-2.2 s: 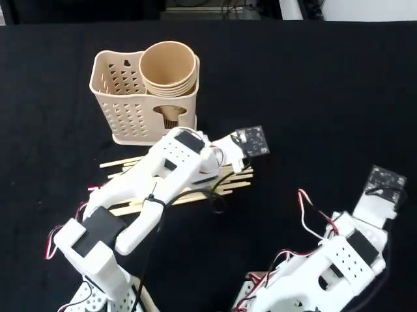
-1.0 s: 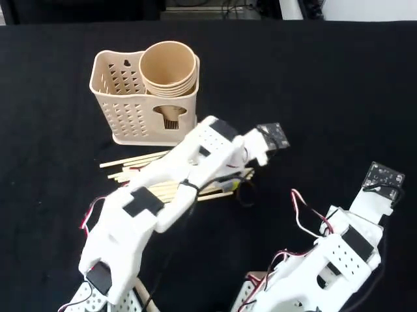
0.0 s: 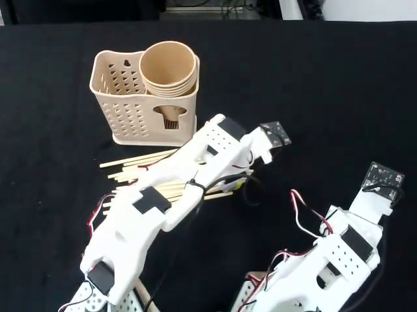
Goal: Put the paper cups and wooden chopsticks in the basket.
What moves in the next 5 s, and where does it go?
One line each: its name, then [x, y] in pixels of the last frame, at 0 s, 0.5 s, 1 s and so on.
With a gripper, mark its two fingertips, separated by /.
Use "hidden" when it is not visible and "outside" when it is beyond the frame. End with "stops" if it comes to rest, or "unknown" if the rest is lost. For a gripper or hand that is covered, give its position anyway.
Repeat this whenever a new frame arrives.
wooden chopstick: [179, 186] [179, 186] [179, 186] [179, 186] [179, 186] [179, 187] [179, 185] [166, 169] [126, 102] [86, 35] [96, 43]
left gripper: [214, 171]/[227, 189] [221, 177]/[233, 197] [224, 181]/[234, 202] [221, 181]/[228, 203] [219, 179]/[224, 200] [219, 181]/[221, 187] [219, 179]/[221, 183] [208, 156]/[211, 161] [137, 85]/[141, 88] [65, 14]/[71, 15] [73, 15]/[85, 12]

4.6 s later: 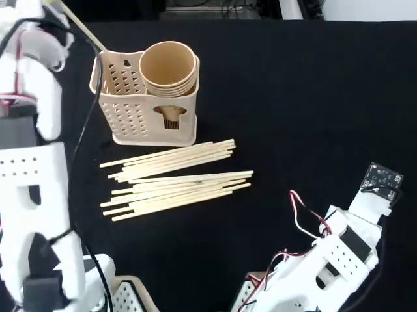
wooden chopstick: [78, 22] [100, 49] [123, 75] hidden [130, 79] stops
wooden chopstick: [187, 192] [187, 192] [187, 192] [187, 192] [187, 192] [187, 192] [187, 192] [187, 193] [188, 197] [188, 198] [189, 201]
wooden chopstick: [172, 205] [172, 205] [172, 205] [172, 205] [172, 205] [172, 205] [172, 206] [172, 209] [172, 215] [172, 218] [172, 223]
wooden chopstick: [163, 201] [163, 201] [163, 201] [163, 201] [163, 201] [163, 201] [163, 202] [163, 205] [163, 211] stops
wooden chopstick: [160, 195] [160, 195] [160, 195] [160, 195] [160, 195] [160, 195] [160, 195] [160, 198] [160, 206] [160, 209] [160, 210]
left gripper: [51, 0]/[57, 0] [79, 19]/[92, 16] [106, 38]/[126, 31] [152, 91]/[176, 103] [194, 157]/[206, 173] [199, 181]/[209, 199] [211, 182]/[220, 200] [221, 177]/[229, 195] [221, 180]/[225, 189] [221, 181]/[223, 186] [223, 179]/[225, 184]

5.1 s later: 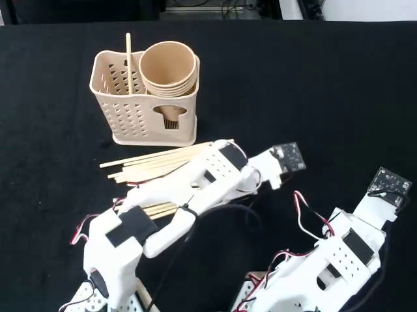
wooden chopstick: [184, 187] [181, 177] [160, 150] [136, 111] [115, 77] [98, 50] [102, 57] [115, 82] stops
wooden chopstick: [189, 183] [186, 179] [186, 189] [233, 204] [261, 213] stops
left gripper: [223, 179]/[225, 183] [225, 166]/[228, 170] [183, 117]/[188, 120] [143, 67]/[149, 69] [107, 30]/[115, 31] [79, 12]/[86, 11] [76, 10]/[83, 8] [115, 42]/[139, 40] [175, 135]/[191, 148] [197, 183]/[208, 199] [202, 192]/[210, 210]

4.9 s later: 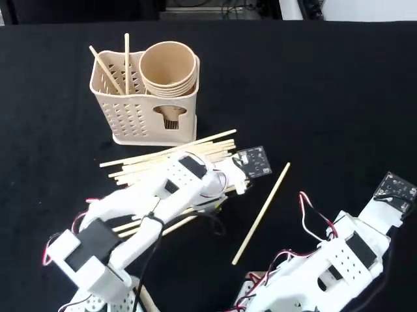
wooden chopstick: [191, 195] [191, 195] [191, 205] [189, 203] [184, 191] [179, 179] [187, 160] [192, 132] [154, 87] [88, 44] [99, 55]
wooden chopstick: [190, 201] [190, 201] [190, 208] [188, 207] [185, 194] [181, 181] [187, 163] [192, 136] [154, 89] [94, 42] [100, 55]
wooden chopstick: [170, 196] [170, 196] [171, 209] [171, 208] [171, 195] [171, 182] [178, 166] [187, 150] [166, 186] [148, 219] [148, 219]
wooden chopstick: [173, 229] [173, 226] [173, 226] [173, 225] [175, 222] [177, 219] [184, 221] stops
wooden chopstick: [159, 216] [159, 216] [157, 216] [153, 214] [151, 214] stops
left gripper: [200, 192]/[208, 210] [208, 189]/[218, 208] [210, 200]/[214, 211] [209, 197]/[213, 203] [217, 177]/[221, 183] [225, 158]/[229, 163] [231, 133]/[236, 138] [219, 88]/[225, 92] [165, 33]/[173, 35] [63, 0]/[72, 0] [77, 9]/[88, 8]

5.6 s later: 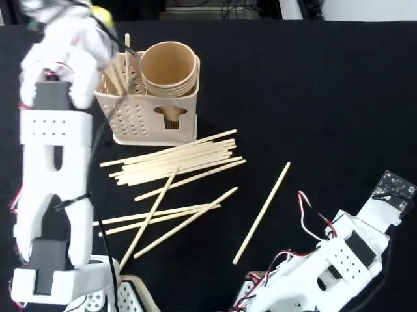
wooden chopstick: [113, 68] [136, 83] [141, 86] stops
wooden chopstick: [108, 71] hidden [111, 83] stops
wooden chopstick: [174, 168] [174, 168] [174, 168] [174, 168] [174, 168] [176, 166] [179, 163] [126, 131] [61, 92] [18, 60] [69, 53]
wooden chopstick: [148, 219] [148, 219] [148, 219] [148, 219] [148, 219] [143, 217] [134, 213] [112, 212] [86, 211] [62, 214] [47, 229]
left gripper: [95, 19]/[108, 17] [111, 35]/[153, 40] [146, 145]/[175, 165] [137, 192]/[157, 209] [148, 189]/[168, 208] [158, 180]/[173, 194] [162, 179]/[168, 186] [114, 141]/[121, 143] [52, 95]/[62, 93] [14, 56]/[25, 51] [65, 51]/[74, 48]

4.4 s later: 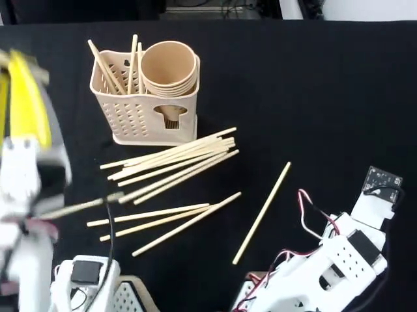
wooden chopstick: [8, 61] [59, 54] [101, 51] [105, 65] [110, 78] [112, 86] stops
wooden chopstick: [65, 211] [50, 226] [38, 238] stops
left gripper: [3, 57]/[15, 52] [55, 52]/[65, 49] [95, 54]/[104, 53] [91, 86]/[103, 89] [87, 117]/[102, 125] [82, 154]/[98, 165] [76, 199]/[91, 212] [74, 209]/[95, 225] [72, 205]/[98, 220] [76, 210]/[98, 225] [60, 214]/[81, 228]
right gripper: [341, 237]/[346, 241] [341, 237]/[346, 241] [341, 237]/[346, 241] [340, 237]/[345, 241] [340, 237]/[345, 241] [339, 237]/[345, 241] [339, 237]/[345, 241] [338, 238]/[343, 242] [328, 235]/[334, 239] [324, 233]/[330, 237] [324, 233]/[330, 237]

